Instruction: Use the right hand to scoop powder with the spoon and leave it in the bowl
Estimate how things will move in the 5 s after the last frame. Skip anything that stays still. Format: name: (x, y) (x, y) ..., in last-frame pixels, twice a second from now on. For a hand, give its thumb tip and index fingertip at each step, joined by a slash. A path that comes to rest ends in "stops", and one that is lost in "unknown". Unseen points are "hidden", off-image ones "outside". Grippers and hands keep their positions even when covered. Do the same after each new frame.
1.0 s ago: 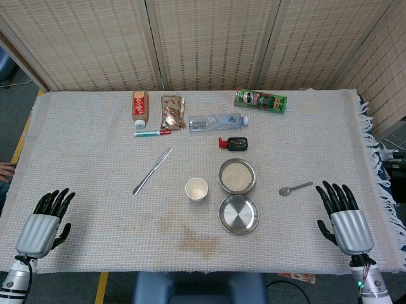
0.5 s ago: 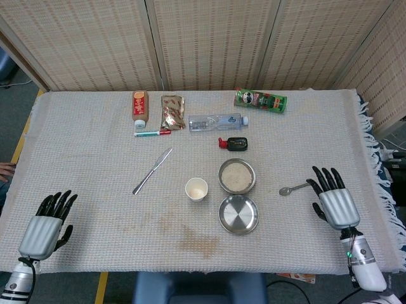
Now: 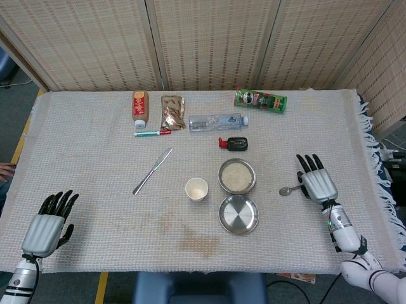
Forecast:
small metal spoon: (295, 189) (295, 189) (295, 189) (294, 187) (288, 179) (272, 167) (258, 158) (249, 159) (242, 164) (242, 168) (243, 172)
right robot hand: (302, 186)/(299, 173) (300, 188)/(296, 178) (299, 189)/(296, 180) (298, 187)/(295, 179) (292, 180)/(289, 172) (275, 167)/(269, 160) (260, 160)/(254, 153) (251, 160)/(245, 154) (244, 165)/(238, 159) (245, 169)/(239, 163) (246, 173)/(241, 166)

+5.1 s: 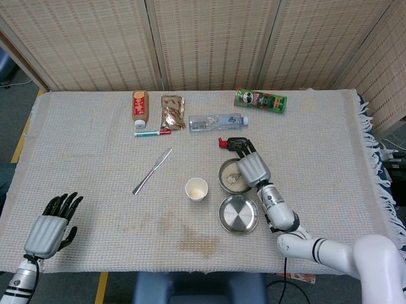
small metal spoon: (244, 174) (244, 171) (222, 170) (208, 174) (209, 175) (200, 175) (196, 177) (200, 177) (222, 188) (239, 205) (238, 211)
right robot hand: (247, 174)/(242, 167) (246, 172)/(240, 164) (225, 171)/(219, 163) (210, 174)/(204, 168) (211, 175)/(206, 169) (203, 175)/(198, 173) (199, 176)/(195, 175) (202, 177)/(198, 175) (225, 187)/(219, 182) (242, 204)/(235, 197) (248, 213)/(237, 198)

